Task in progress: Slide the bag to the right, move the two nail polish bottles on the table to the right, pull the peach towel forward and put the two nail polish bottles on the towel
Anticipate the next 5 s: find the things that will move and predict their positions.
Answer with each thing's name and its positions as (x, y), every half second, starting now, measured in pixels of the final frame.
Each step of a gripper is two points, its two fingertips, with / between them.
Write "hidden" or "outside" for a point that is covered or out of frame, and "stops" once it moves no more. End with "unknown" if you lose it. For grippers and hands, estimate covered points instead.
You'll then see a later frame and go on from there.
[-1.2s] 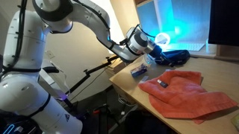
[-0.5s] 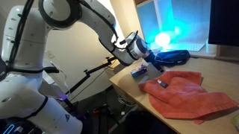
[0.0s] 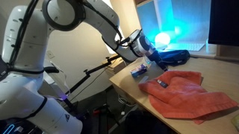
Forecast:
pink nail polish bottle: (170, 71) (170, 71) (170, 71) (170, 71) (169, 70) (169, 68) (168, 66) (168, 67) (167, 78) (168, 86) (168, 89)
gripper: (162, 66)/(166, 71) (167, 65)/(171, 69) (169, 68)/(174, 73) (171, 69)/(175, 74) (173, 69)/(174, 70) (173, 69)/(174, 70) (172, 62)/(173, 63) (174, 62)/(175, 64) (174, 76)/(173, 78) (173, 78)/(169, 83) (172, 71)/(167, 80)

